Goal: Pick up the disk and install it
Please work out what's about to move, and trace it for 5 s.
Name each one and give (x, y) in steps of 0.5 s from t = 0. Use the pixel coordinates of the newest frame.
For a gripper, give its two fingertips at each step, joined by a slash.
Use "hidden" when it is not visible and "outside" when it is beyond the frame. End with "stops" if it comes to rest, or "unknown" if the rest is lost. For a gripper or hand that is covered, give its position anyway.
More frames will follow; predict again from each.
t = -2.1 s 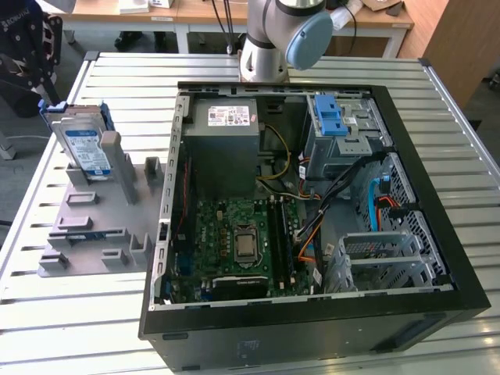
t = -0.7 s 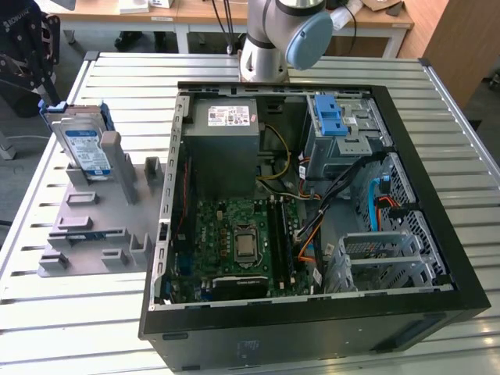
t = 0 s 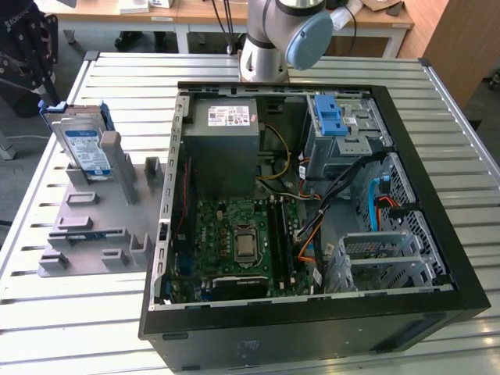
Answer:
black robot gripper: (53, 106)/(58, 102) (53, 106)/(58, 102) (52, 108)/(58, 102) (50, 111)/(60, 101) (48, 115)/(61, 101) (47, 116)/(64, 98) (47, 118)/(64, 100) (48, 118)/(63, 100) (48, 117)/(63, 100) (49, 119)/(64, 102) (50, 121)/(65, 104)

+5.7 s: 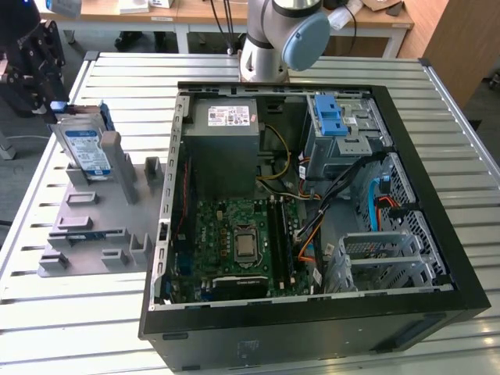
black robot gripper: (51, 124)/(66, 106) (52, 126)/(67, 108) (52, 128)/(68, 109) (52, 128)/(68, 109) (53, 129)/(68, 110) (54, 132)/(69, 113) (56, 133)/(70, 115) (57, 135)/(71, 116) (58, 136)/(72, 118) stops

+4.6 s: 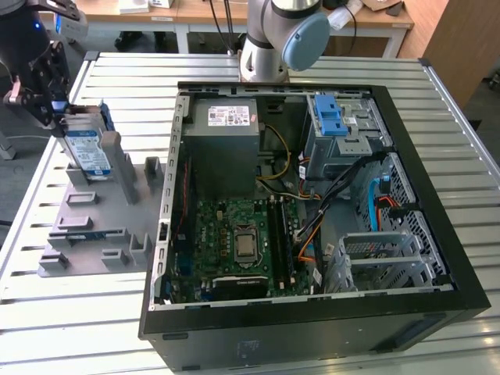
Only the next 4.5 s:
black robot gripper: (59, 138)/(73, 120) (59, 138)/(73, 120) (59, 138)/(73, 121) (60, 138)/(71, 122) (61, 138)/(68, 126) stops

